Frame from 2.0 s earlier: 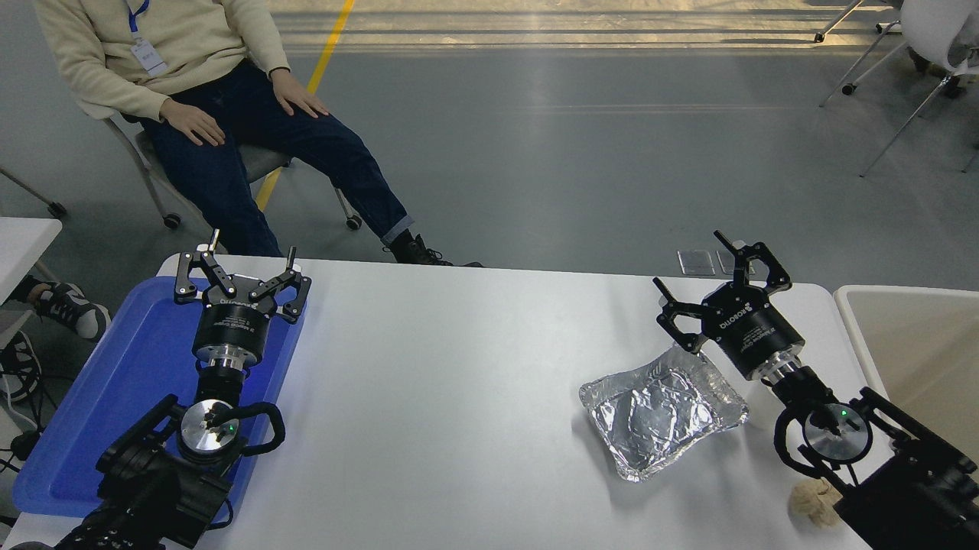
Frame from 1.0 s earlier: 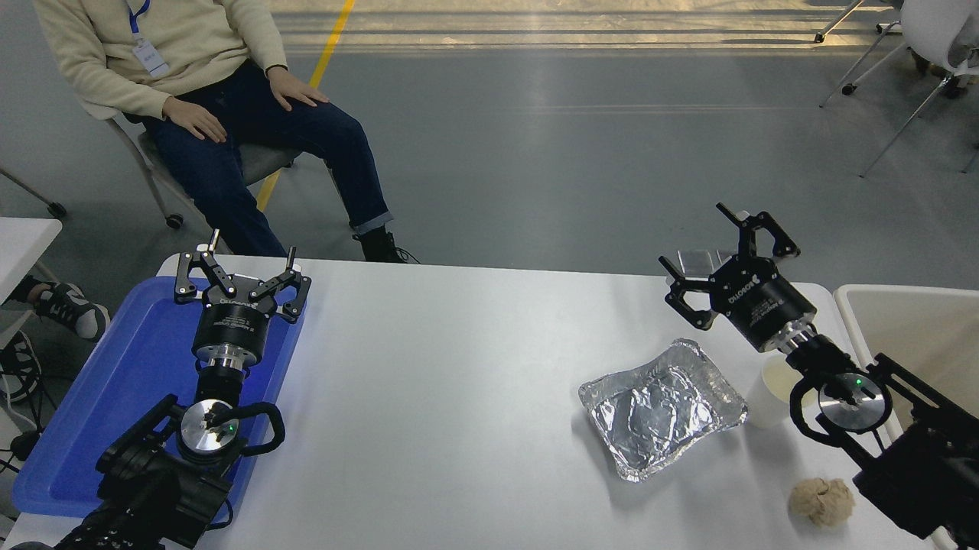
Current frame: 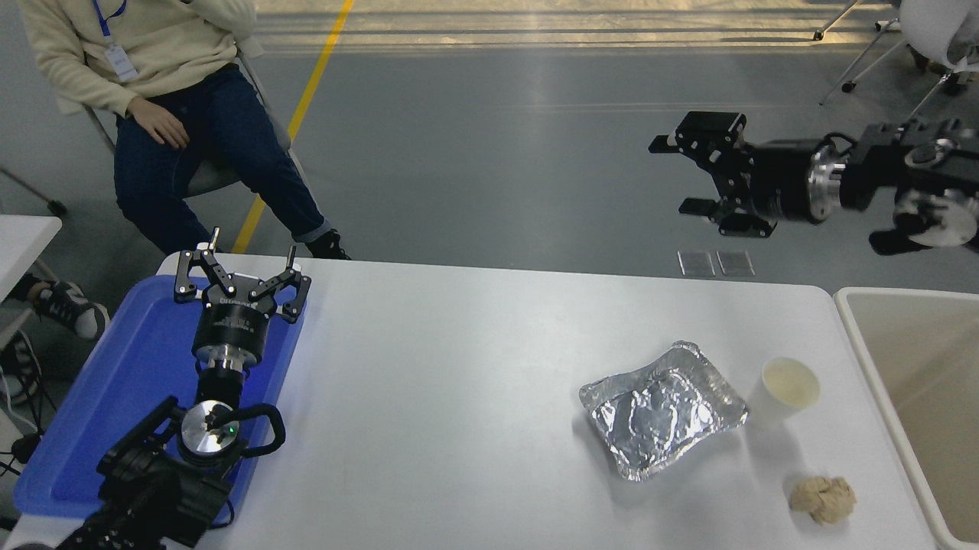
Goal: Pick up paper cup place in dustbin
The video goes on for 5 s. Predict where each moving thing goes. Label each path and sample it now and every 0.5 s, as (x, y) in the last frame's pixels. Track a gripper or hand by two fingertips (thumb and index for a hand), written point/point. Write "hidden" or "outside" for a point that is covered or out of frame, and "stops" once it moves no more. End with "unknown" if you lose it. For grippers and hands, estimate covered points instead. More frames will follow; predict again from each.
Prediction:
white paper cup: (782, 391) (782, 391) (782, 391) (782, 391) (782, 391) (782, 391) (782, 391) (782, 391) (782, 388) (784, 382) (818, 324)
left hand: (179, 124)/(187, 144) (140, 125)/(145, 145) (126, 124)/(130, 145) stops
right hand: outside outside (96, 32)/(80, 47) (153, 130)/(158, 150) stops
robot's right gripper: (654, 149)/(680, 205) (654, 237)/(715, 255) (661, 314)/(733, 310) (715, 344)/(794, 337) (777, 340)/(856, 332) (814, 330)/(885, 318) (818, 368)/(887, 361) (803, 390)/(860, 387) (820, 396)/(820, 396) (806, 389)/(806, 389) (837, 328)/(837, 328)

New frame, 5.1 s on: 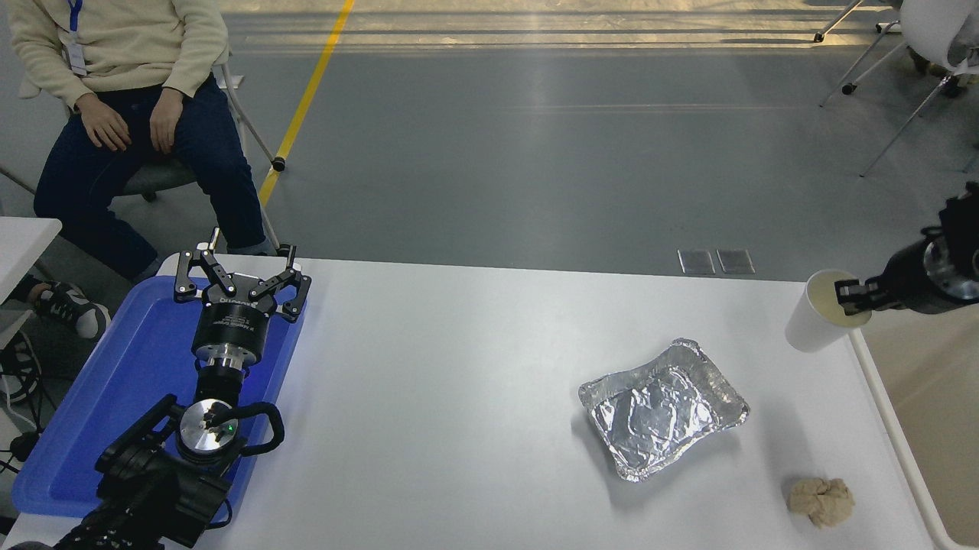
white paper cup: (826, 310) (847, 257) (878, 261) hidden hidden hidden hidden (959, 435) hidden hidden hidden
robot's right gripper: (850, 312)/(850, 312) (880, 254)/(880, 254) (922, 257)/(922, 257) outside outside outside outside outside (968, 412)/outside (949, 342)/outside (905, 263)/(962, 302)

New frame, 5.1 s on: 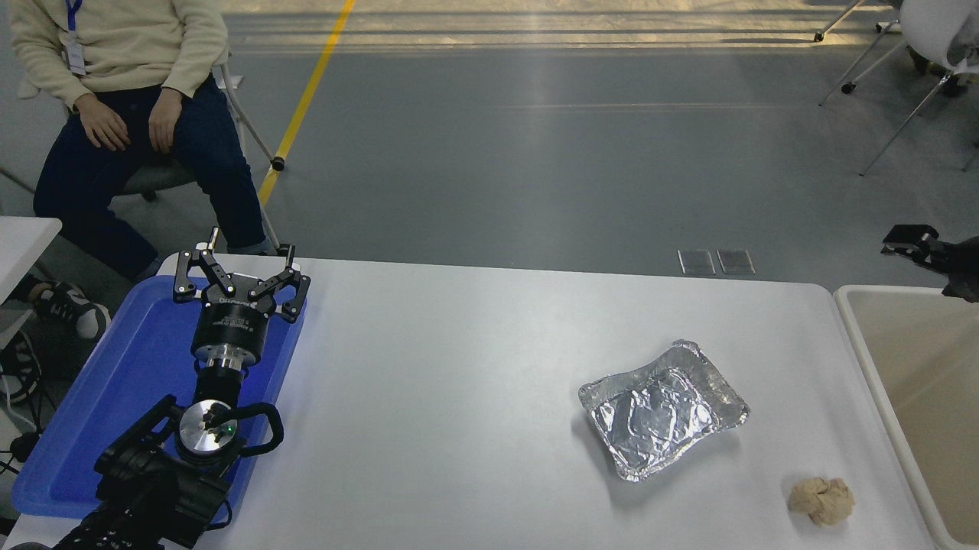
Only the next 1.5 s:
left hand: (124, 124)/(129, 145) (124, 124)/(129, 145) (106, 78)/(116, 95) outside
right hand: (151, 130)/(156, 150) (150, 130)/(155, 150) (118, 60)/(113, 76) outside
robot's right gripper: (889, 250)/(947, 287) (838, 237)/(905, 257) (769, 269)/(842, 268) (679, 306)/(752, 301)

